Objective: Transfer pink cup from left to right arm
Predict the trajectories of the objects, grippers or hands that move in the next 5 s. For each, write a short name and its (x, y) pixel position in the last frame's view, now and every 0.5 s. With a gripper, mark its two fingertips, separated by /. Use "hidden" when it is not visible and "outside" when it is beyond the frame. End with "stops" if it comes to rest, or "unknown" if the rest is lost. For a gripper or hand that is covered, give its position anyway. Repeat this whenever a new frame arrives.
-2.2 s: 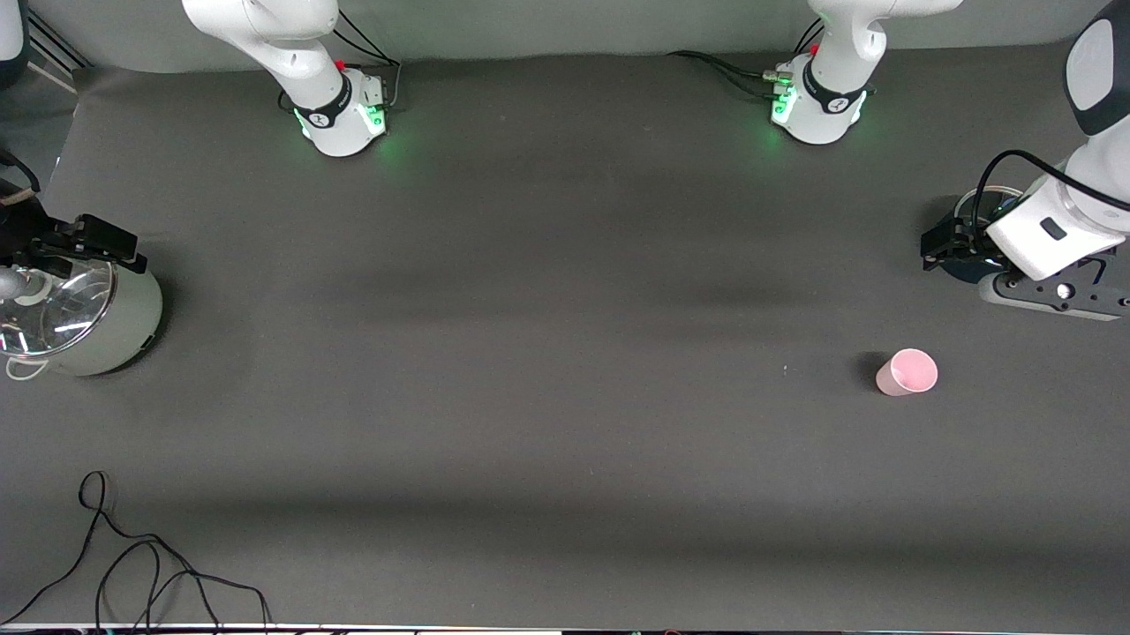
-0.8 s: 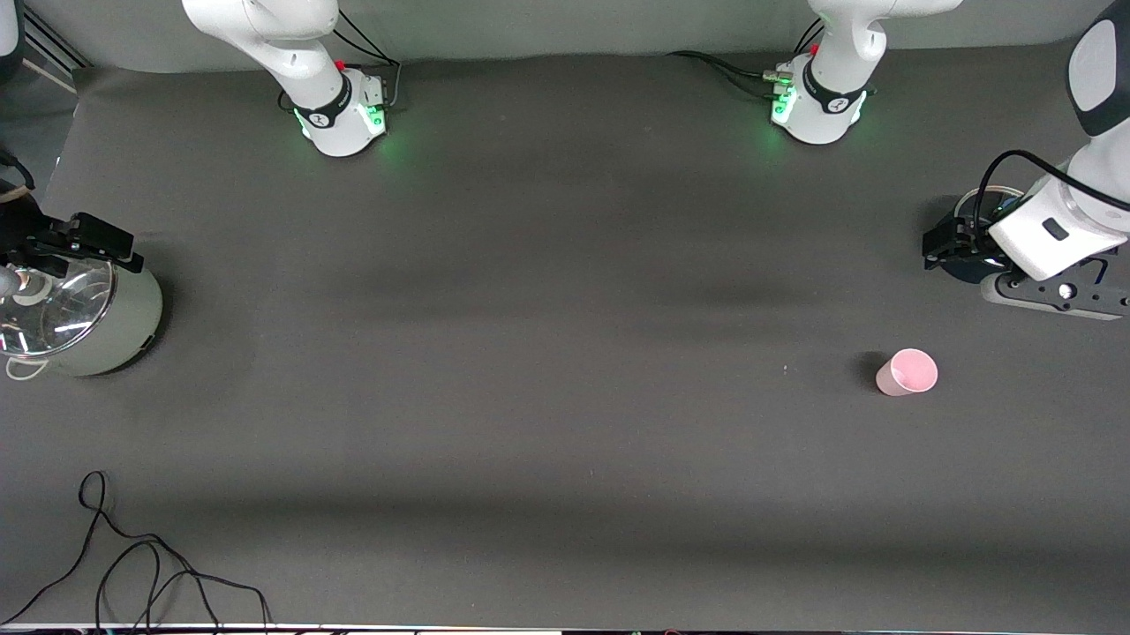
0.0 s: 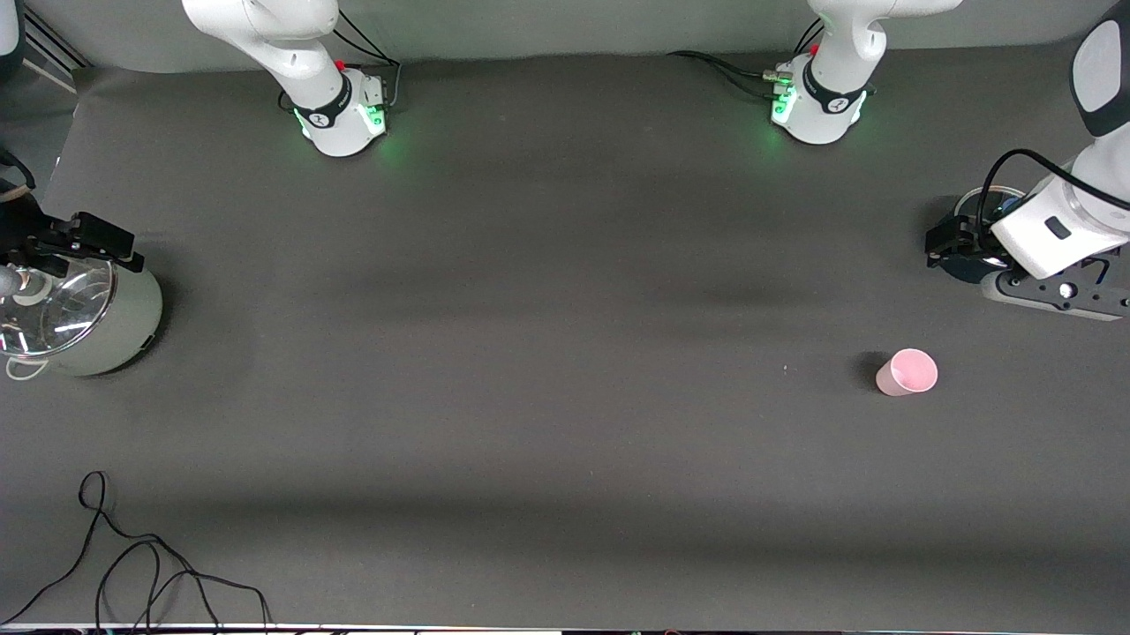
pink cup: (908, 372) (908, 372) (908, 372) (908, 372) (908, 372) (908, 372) (908, 372) (908, 372) (908, 372) (895, 379) (846, 407)
robot's left gripper: (933, 261)/(1005, 273) (934, 256)/(1006, 273) (996, 270)/(1060, 306) (1011, 306)/(1054, 356) (996, 329)/(1019, 378) (955, 346)/(972, 395) (939, 346)/(954, 393) (913, 350)/(928, 396) (896, 353)/(910, 399) (883, 358)/(895, 397) (863, 375)/(872, 410)

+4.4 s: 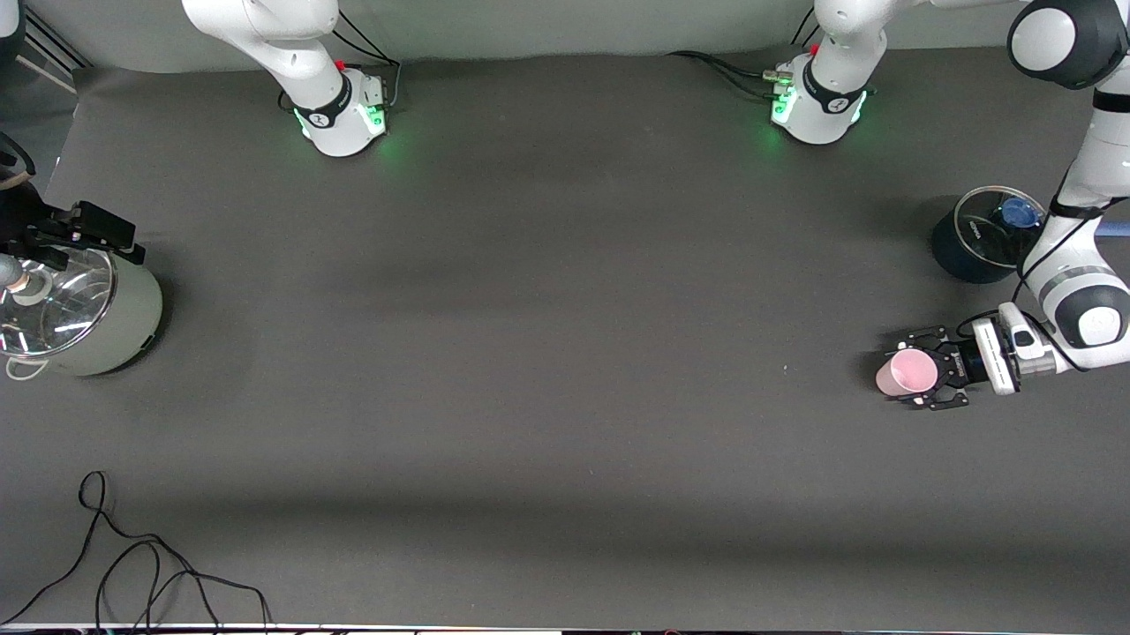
pink cup: (908, 372) (858, 399) (809, 427) (740, 458) (638, 455) (538, 403) (479, 342) (469, 330) (475, 337) stops
robot's left gripper: (887, 356)/(899, 398) (869, 368)/(878, 402) (817, 405)/(824, 443) (714, 448)/(729, 487) (608, 454)/(634, 489) (510, 398)/(540, 429) (454, 340)/(484, 369) stops
robot's right gripper: (69, 263)/(140, 258) (69, 263)/(140, 258) (69, 263)/(140, 257) (69, 263)/(140, 257) (68, 263)/(139, 257) (68, 263)/(139, 258) (68, 265)/(139, 259) (111, 291)/(184, 279) (208, 322)/(280, 307) (309, 351)/(379, 340) (379, 330)/(446, 333)

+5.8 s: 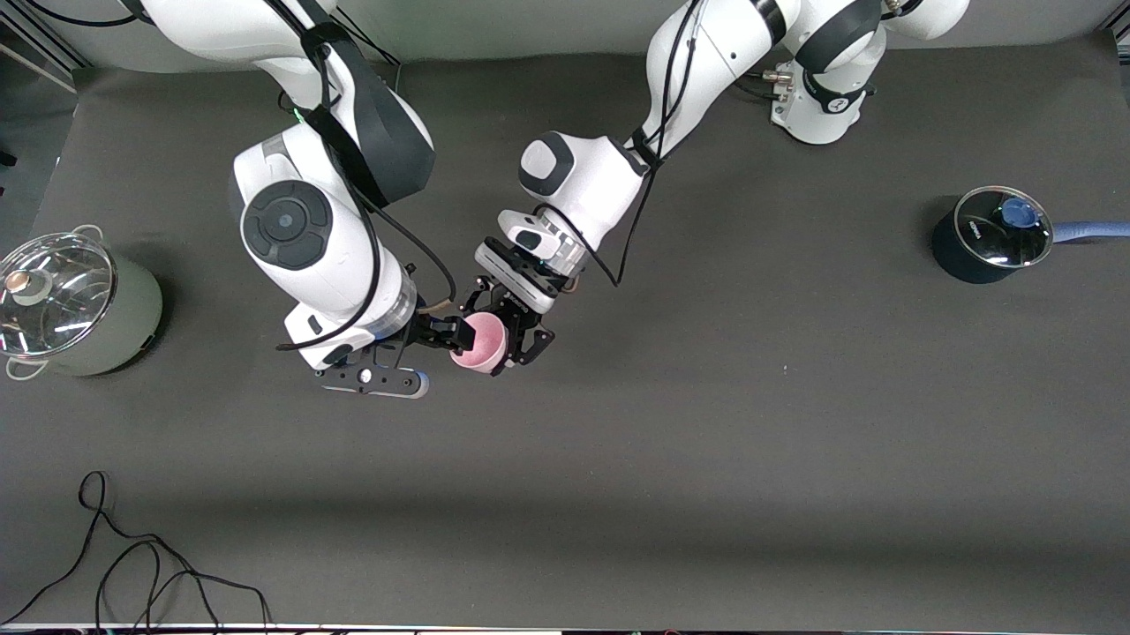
pink cup: (478, 342) (477, 342) (476, 341) (475, 340) (474, 343) (462, 362) (381, 387) (284, 411) (170, 398) (164, 414) (185, 419)
robot's left gripper: (460, 347)/(491, 375) (461, 348)/(492, 375) (461, 347)/(491, 375) (457, 345)/(488, 372) (455, 339)/(498, 377) (458, 352)/(498, 394) (510, 395)/(544, 445) (646, 375)/(671, 438) (779, 334)/(798, 394) (901, 282)/(937, 336) (919, 225)/(980, 249)
robot's right gripper: (398, 343)/(459, 349) (419, 336)/(478, 340) (439, 340)/(462, 341) (453, 340)/(456, 340) (450, 340)/(452, 340) (442, 357)/(445, 357) (370, 389)/(373, 389) (256, 416)/(258, 416) (126, 404)/(128, 403) (136, 424)/(138, 423) (164, 428)/(166, 427)

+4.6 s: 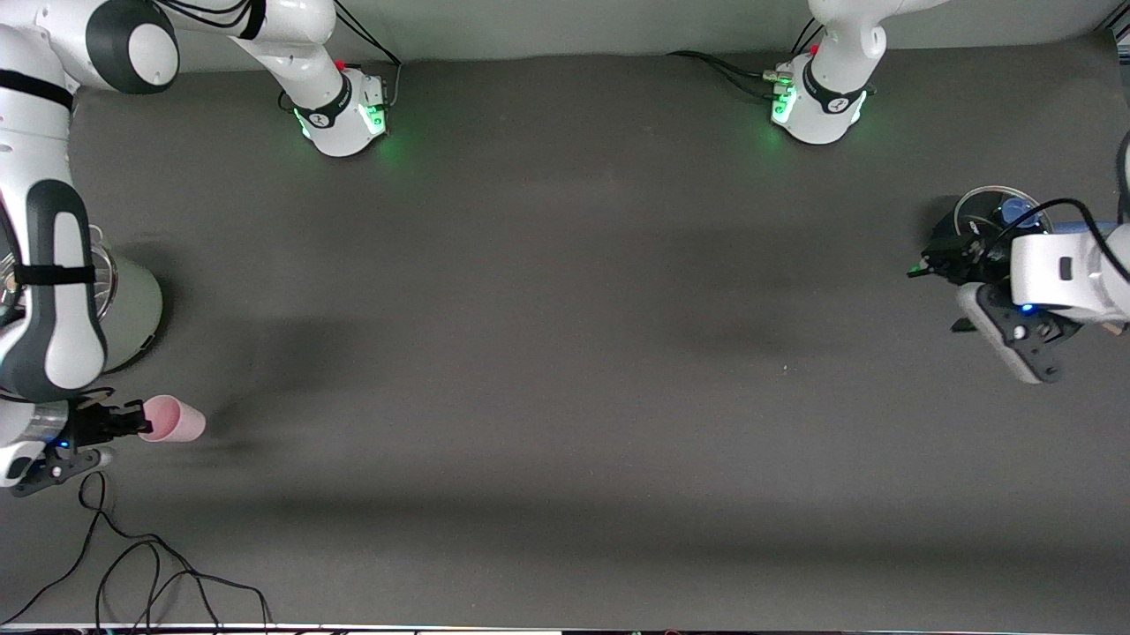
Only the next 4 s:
robot's left gripper: (912, 273)/(953, 323) (913, 220)/(977, 240) (895, 219)/(964, 236) (894, 219)/(964, 236) (925, 239)/(997, 251) (923, 240)/(994, 252) (916, 253)/(993, 269) (924, 265)/(1001, 280) (925, 257)/(1002, 272)
robot's right gripper: (145, 427)/(147, 427) (166, 428)/(169, 427) (119, 439)/(158, 422) (44, 377)/(104, 357) (97, 313)/(162, 302) (85, 281)/(151, 275) (66, 285)/(136, 281) (83, 278)/(150, 276) (78, 276)/(146, 275)

